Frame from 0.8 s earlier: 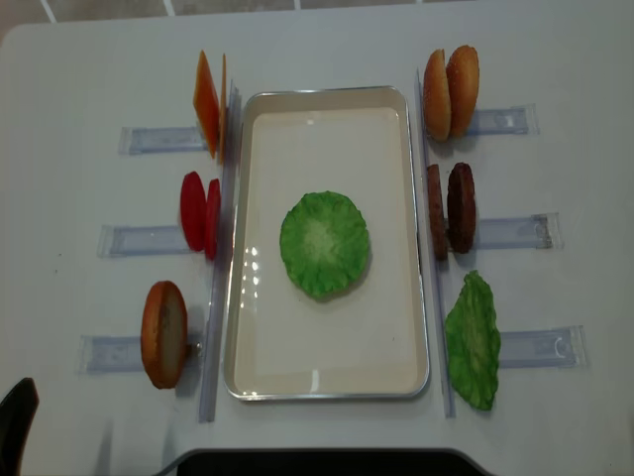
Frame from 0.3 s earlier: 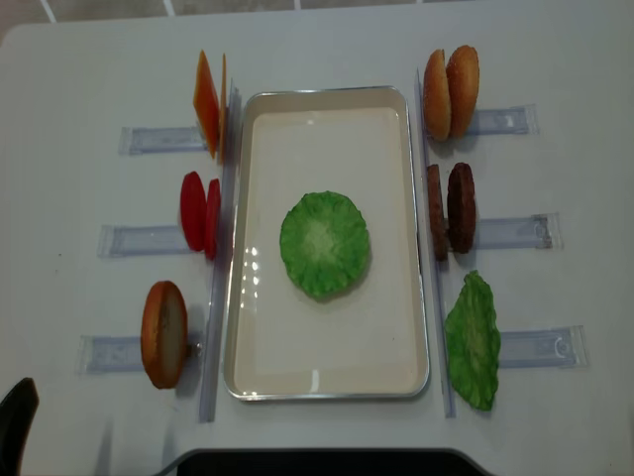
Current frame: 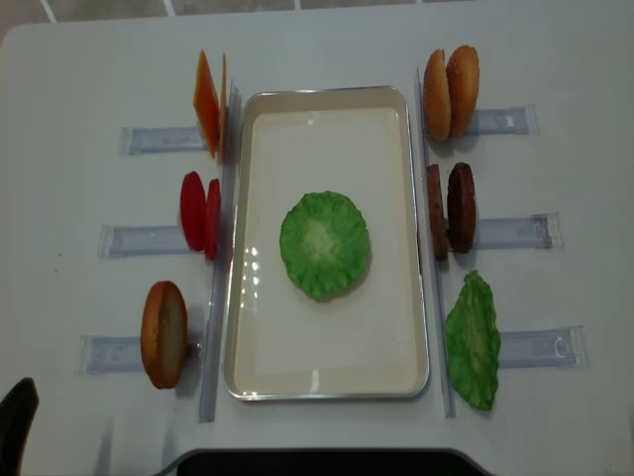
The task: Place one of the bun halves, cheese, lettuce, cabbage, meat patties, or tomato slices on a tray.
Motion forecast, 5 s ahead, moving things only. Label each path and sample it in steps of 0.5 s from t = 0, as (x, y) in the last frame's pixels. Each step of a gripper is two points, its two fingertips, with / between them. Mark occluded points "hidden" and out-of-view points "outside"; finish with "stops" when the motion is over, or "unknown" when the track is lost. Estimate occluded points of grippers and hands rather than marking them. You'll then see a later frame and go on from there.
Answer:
red tomato slice: (212, 219) (212, 219) (212, 219) (212, 219) (212, 219) (212, 219) (212, 219) (212, 219) (242, 212) (280, 202) (317, 195)
black robot gripper: (0, 388)/(30, 380) (0, 387)/(29, 380) (0, 380)/(23, 373) (32, 256)/(74, 247) (110, 164)/(168, 153) (174, 173)/(233, 158) (195, 189)/(249, 177) (198, 211)/(240, 204) (229, 210)/(258, 203) (268, 201)/(285, 195) (305, 195)/(312, 188)

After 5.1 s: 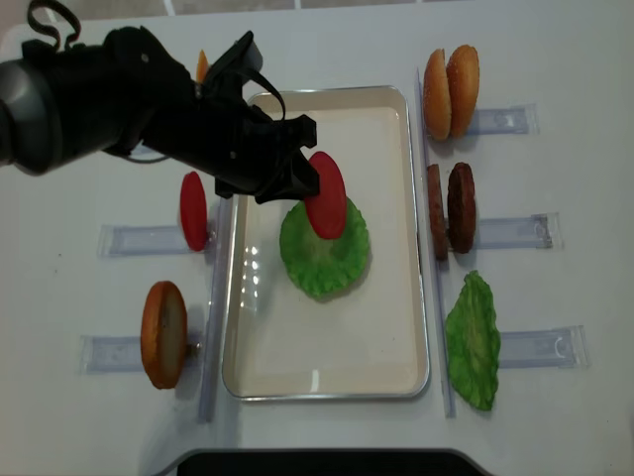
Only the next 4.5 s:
red tomato slice: (325, 195) (334, 212) (337, 226) (331, 237) (327, 242) stops
black robot gripper: (312, 196)/(319, 189) (319, 215)/(326, 208) (320, 233)/(331, 225) (280, 244)/(307, 234) (202, 194)/(243, 189) (104, 143)/(148, 141) (19, 212)/(49, 207) (0, 377)/(10, 369) (0, 405)/(7, 396) (0, 392)/(8, 384)

